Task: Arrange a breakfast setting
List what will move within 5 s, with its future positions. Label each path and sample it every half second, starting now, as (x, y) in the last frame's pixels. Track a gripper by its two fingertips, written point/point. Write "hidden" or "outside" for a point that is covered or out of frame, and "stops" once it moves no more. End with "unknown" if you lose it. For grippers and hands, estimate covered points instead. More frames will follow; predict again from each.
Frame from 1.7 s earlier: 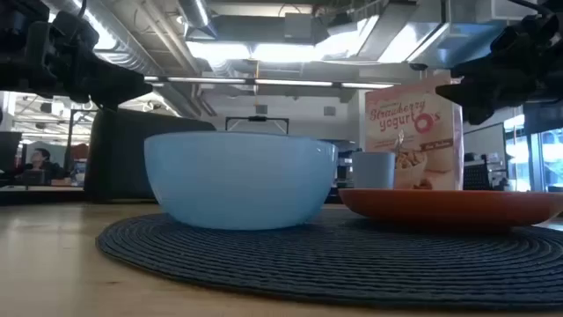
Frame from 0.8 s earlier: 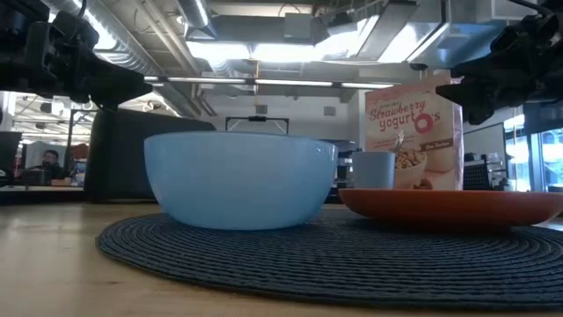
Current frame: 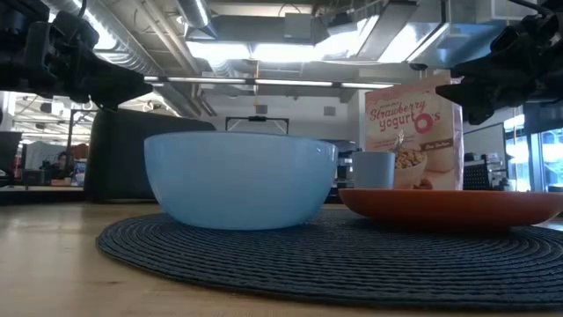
robot's left gripper: (152, 88)/(144, 79) (152, 88)/(144, 79) (152, 85)/(144, 76) (155, 90)/(154, 86) (154, 85)/(149, 77) (152, 96)/(155, 95) (148, 73)/(150, 69) (144, 77)/(143, 71) (141, 86)/(143, 79) stops
robot's right gripper: (453, 73)/(437, 93) (453, 73)/(437, 93) (451, 67)/(436, 90) (431, 81)/(432, 98) (431, 93)/(437, 106) (432, 102)/(442, 111) (425, 87)/(431, 97) (440, 76)/(453, 82) (440, 63)/(451, 70) (447, 86)/(466, 92) (448, 82)/(468, 90)

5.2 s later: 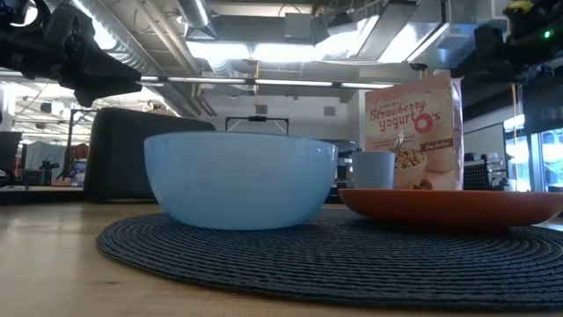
pink strawberry yogurt cereal box: (413, 141) (413, 141) (414, 141) (414, 141) (414, 141) (413, 139) (421, 114) (394, 44) (380, 30) (367, 16) (353, 3)
robot's left gripper: (142, 87)/(141, 77) (146, 101)/(146, 93) (151, 70)/(150, 62) (159, 62)/(157, 53) (168, 74)/(167, 66) (179, 81)/(181, 76) (201, 79)/(204, 75) (232, 67)/(237, 59) (289, 45)/(296, 39) (312, 20)/(316, 8) (312, 21)/(317, 9)
robot's right gripper: (450, 71)/(471, 77) (453, 62)/(476, 66) (449, 79)/(474, 81) (436, 113)/(461, 114) (432, 115)/(449, 118) (427, 111)/(434, 113) (423, 71)/(425, 72) (415, 4)/(415, 4) outside outside outside

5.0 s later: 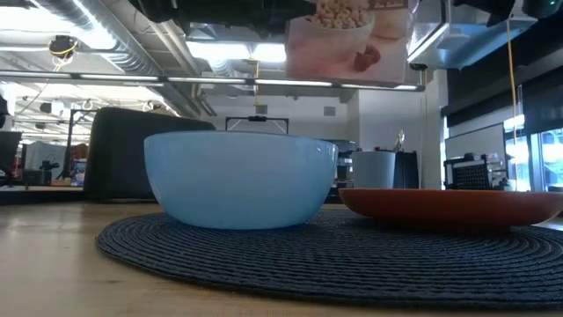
pink strawberry yogurt cereal box: (353, 3) (352, 2) (352, 1) (343, 6) (332, 12) (320, 18) (260, 30) (215, 44) (193, 50) (185, 52) (177, 54)
robot's left gripper: (312, 21)/(317, 9) (312, 22)/(316, 13) (312, 22)/(315, 16) (312, 24)/(314, 20) (297, 33)/(299, 30) (274, 29)/(275, 27) (211, 22)/(209, 19) (183, 27)/(177, 24) (152, 1)/outside (145, 3)/(132, 3) (148, 12)/(134, 14)
robot's right gripper: outside outside outside outside outside outside outside (403, 4)/(399, 19) (402, 6)/(398, 20) (401, 11)/(397, 26) (399, 17)/(397, 31)

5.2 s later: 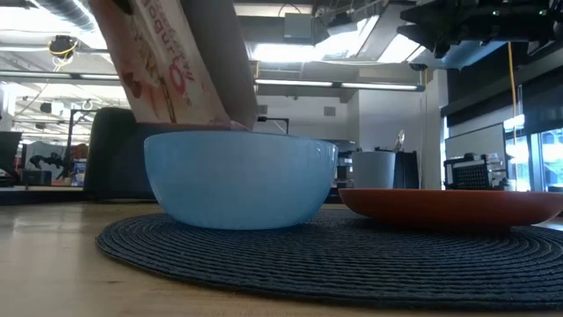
pink strawberry yogurt cereal box: (173, 55) (179, 55) (184, 50) (184, 47) (179, 48) (175, 48) (173, 48) (174, 48) (176, 48) (178, 48) (184, 47)
robot's left gripper: (147, 11)/(132, 13) (153, 9)/(139, 14) (165, 7)/(151, 13) (169, 3)/(156, 9) (180, 9)/(167, 16) (180, 6)/(167, 13) outside/(170, 7) outside/(174, 4) outside/(175, 2) outside/(177, 4) (183, 9)/(171, 17)

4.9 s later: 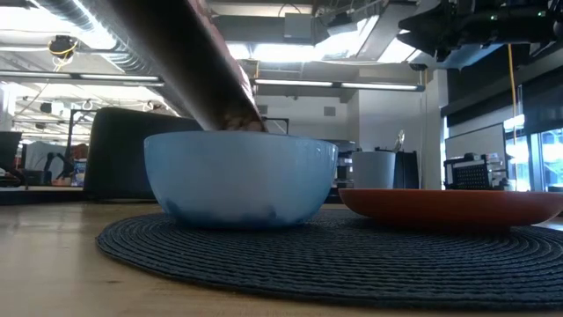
pink strawberry yogurt cereal box: (181, 48) (194, 46) (207, 41) (218, 28) (247, 17) (276, 6) (298, 1) (307, 2) (307, 5) (315, 10) (349, 27)
robot's left gripper: (187, 3)/(175, 12) (181, 24)/(168, 30) (178, 22)/(166, 27) (177, 6)/(167, 7) outside outside (266, 6)/(265, 1) (272, 15)/(272, 11) (272, 22)/(272, 18) (269, 30)/(273, 21) (255, 25)/(259, 13)
robot's right gripper: (398, 26)/(396, 38) (398, 26)/(396, 38) (398, 25)/(396, 38) (401, 13)/(397, 27) outside/(393, 6) outside outside outside outside outside outside

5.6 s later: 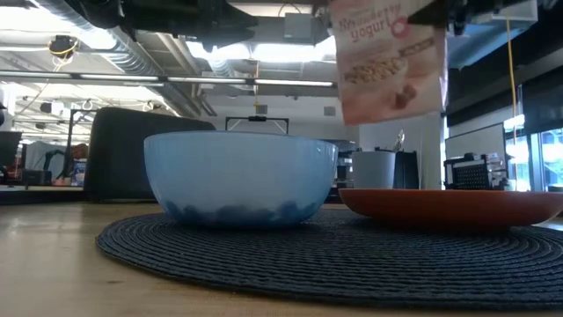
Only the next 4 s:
pink strawberry yogurt cereal box: (389, 48) (406, 89) (420, 123) (423, 136) (429, 138) (435, 139) (441, 139) stops
robot's right gripper: (408, 21)/(408, 24) (420, 63)/(422, 64) (428, 96)/(430, 97) (438, 121)/(441, 121) (445, 110)/(448, 110) (451, 121)/(458, 122) (445, 99)/(466, 104) (446, 60)/(465, 67) (436, 35)/(452, 42)

